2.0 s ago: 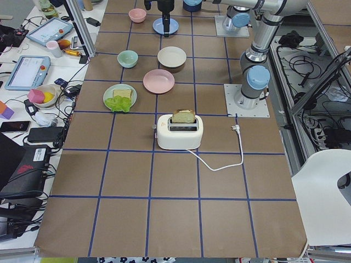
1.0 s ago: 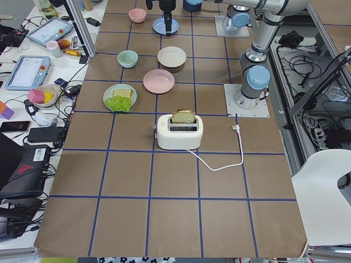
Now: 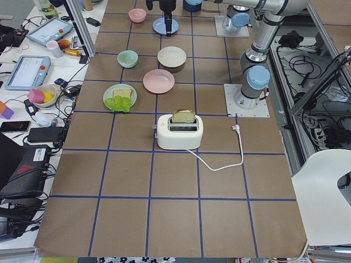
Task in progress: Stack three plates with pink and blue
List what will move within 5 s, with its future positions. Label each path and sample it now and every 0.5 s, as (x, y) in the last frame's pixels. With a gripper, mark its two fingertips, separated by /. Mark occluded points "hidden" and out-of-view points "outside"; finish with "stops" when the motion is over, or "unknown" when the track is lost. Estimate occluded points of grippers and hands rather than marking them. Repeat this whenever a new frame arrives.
pink plate: (159, 81) (159, 81) (159, 81) (159, 81) (159, 81) (159, 81) (157, 78) (155, 73) (162, 64) (169, 54) (171, 53)
left gripper: (169, 36)/(169, 33) (166, 42)/(166, 38) (161, 53)/(161, 50) (156, 67)/(155, 63) (157, 69)/(157, 65) (158, 71)/(158, 68) (157, 67)/(157, 65) (156, 61)/(156, 60) (164, 53)/(164, 51) (171, 44)/(171, 42) (172, 43)/(172, 41)
right gripper: outside outside outside (166, 5)/(166, 2) (167, 11)/(167, 9) (168, 18)/(168, 15) (168, 20)/(168, 17) (168, 19)/(168, 18) (167, 17)/(167, 15) (167, 15)/(167, 13) (167, 14)/(167, 12)

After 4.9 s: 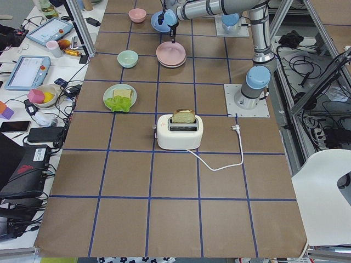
blue plate: (164, 22) (164, 23) (164, 25) (164, 28) (168, 34) (172, 42) (172, 48) (172, 51) (172, 52) stops
left gripper: (173, 43)/(173, 42) (168, 42)/(168, 40) (163, 40)/(163, 38) (163, 37)/(163, 35) (168, 36)/(168, 33) (170, 39)/(170, 35) stops
right gripper: (167, 14)/(167, 12) (167, 15)/(167, 13) (167, 16)/(167, 14) (169, 19)/(169, 17) (172, 25)/(172, 24) (176, 33)/(177, 32) (176, 39)/(177, 37) (176, 42)/(177, 40) (175, 39)/(176, 37) (174, 34)/(174, 32) (172, 23)/(172, 20)

